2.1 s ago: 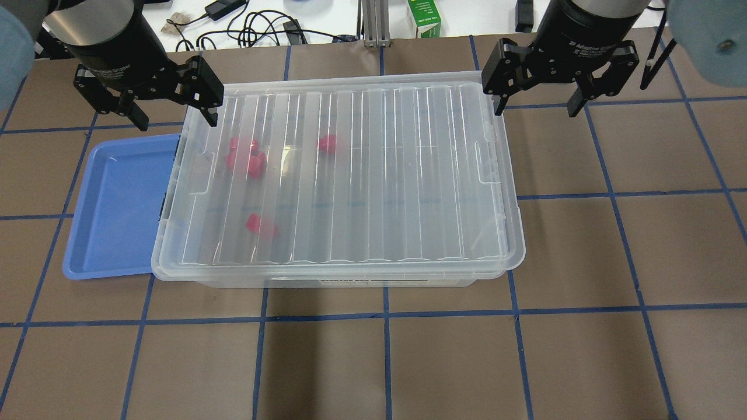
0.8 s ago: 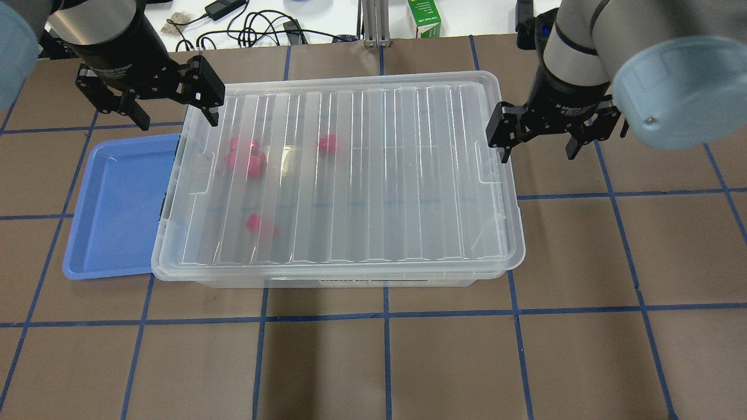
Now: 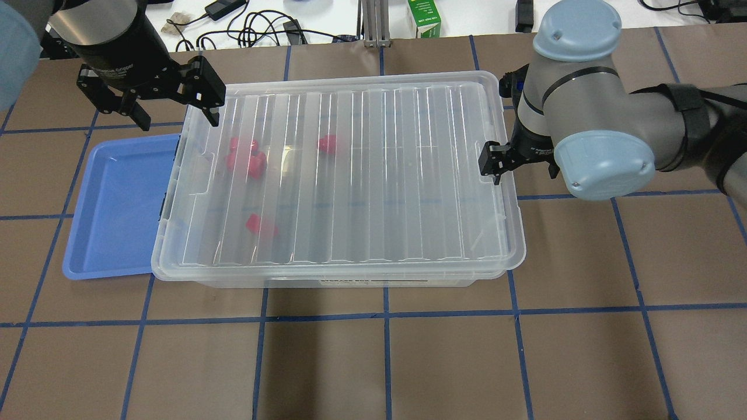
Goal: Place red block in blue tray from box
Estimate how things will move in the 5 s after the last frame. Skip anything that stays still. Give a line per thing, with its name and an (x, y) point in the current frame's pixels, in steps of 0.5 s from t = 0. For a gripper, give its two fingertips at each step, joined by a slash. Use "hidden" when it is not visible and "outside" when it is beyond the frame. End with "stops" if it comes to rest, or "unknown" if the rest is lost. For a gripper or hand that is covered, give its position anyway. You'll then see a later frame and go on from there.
clear plastic box lid: (342, 173) (367, 171) (409, 168) (431, 167) (444, 169) (458, 170) (465, 170) stops
robot's left gripper: (152, 126)/(214, 121) (153, 126)/(215, 122) (153, 126)/(216, 122) (153, 126)/(216, 121) (153, 126)/(216, 121) (155, 127)/(218, 120) (155, 128)/(218, 117) (191, 162)/(241, 137) (219, 201)/(259, 174) (231, 218)/(267, 190) (237, 224)/(271, 196)
robot's right gripper: (499, 178)/(551, 172) (528, 176)/(580, 168) (573, 169)/(628, 163) (592, 168)/(649, 163) (623, 172)/(683, 167) (635, 171)/(698, 164) (578, 127)/(641, 124) (514, 116)/(580, 122) (512, 112)/(578, 118) (506, 117)/(572, 123) (505, 118)/(570, 125)

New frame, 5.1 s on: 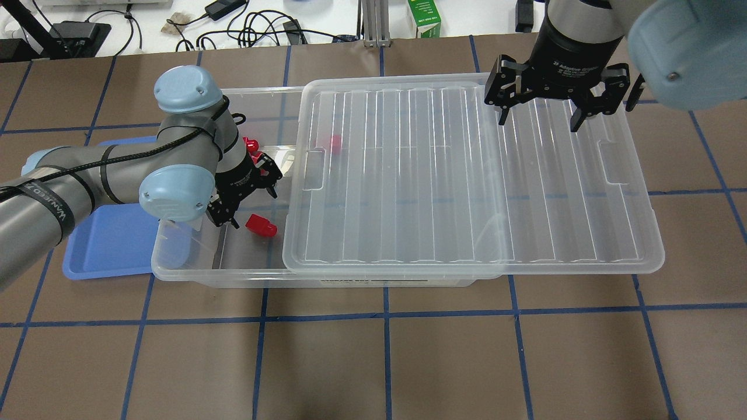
red block: (261, 225) (261, 225) (261, 225) (261, 225) (261, 225) (261, 225) (258, 215) (248, 197) (229, 163) (150, 123) (101, 139)
robot's left gripper: (238, 224)/(272, 196) (240, 227)/(274, 200) (242, 232)/(275, 204) (244, 239)/(276, 213) (247, 243)/(277, 218) (250, 242)/(275, 221) (256, 230)/(268, 221) (246, 209)/(260, 200) (211, 156)/(229, 147) (136, 135)/(156, 129) (94, 155)/(113, 152)
robot's right gripper: (505, 118)/(570, 125) (506, 118)/(571, 125) (506, 118)/(571, 125) (506, 118)/(571, 124) (503, 118)/(568, 125) (506, 119)/(571, 124) (506, 120)/(572, 123) (507, 120)/(572, 122) (507, 120)/(572, 123) (507, 120)/(573, 122) (553, 112)/(619, 113)

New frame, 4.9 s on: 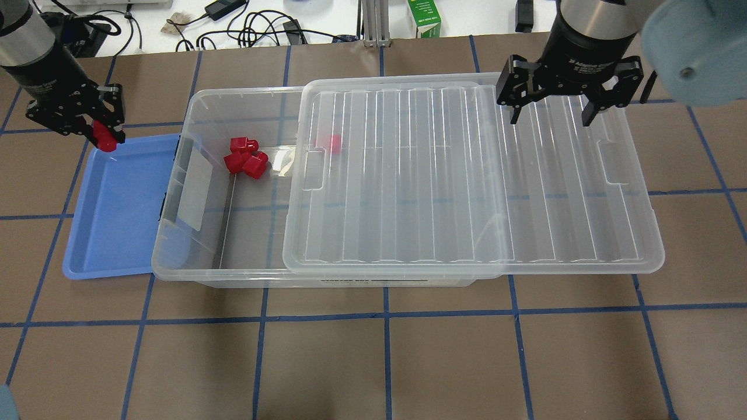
clear plastic box lid: (465, 170) (465, 170) (465, 170) (465, 170) (465, 170) (465, 170) (465, 170) (432, 170) (398, 170) (366, 172) (351, 173)
red block: (103, 135) (91, 175) (97, 186) (105, 193) (126, 198) (147, 202) stops
robot's left gripper: (95, 152)/(114, 149) (89, 180)/(106, 178) (101, 193)/(117, 190) (107, 198)/(122, 195) (109, 202)/(126, 199) (102, 200)/(129, 195) (82, 177)/(123, 172) (105, 131)/(158, 124) (162, 124)/(220, 125) (173, 130)/(234, 131) (150, 129)/(213, 127)
robot's right gripper: (543, 113)/(609, 114) (652, 128)/(716, 131) (663, 159)/(722, 161) (662, 166)/(722, 167) (659, 169)/(718, 170) (650, 174)/(708, 176) (649, 175)/(706, 176) (619, 173)/(674, 172) (577, 172)/(628, 170) (538, 174)/(587, 169) (532, 158)/(582, 151)

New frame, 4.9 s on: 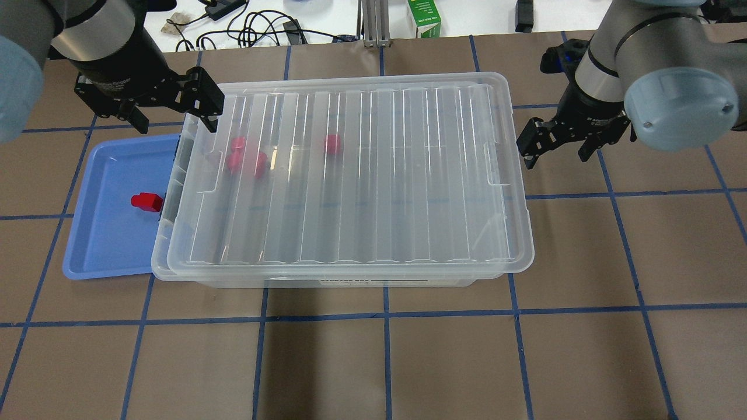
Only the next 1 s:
robot's left gripper: (151, 128)/(213, 127) (145, 131)/(207, 129) (133, 132)/(195, 132)
robot's right gripper: (530, 163)/(580, 157) (545, 112)/(606, 104) (528, 108)/(592, 101)

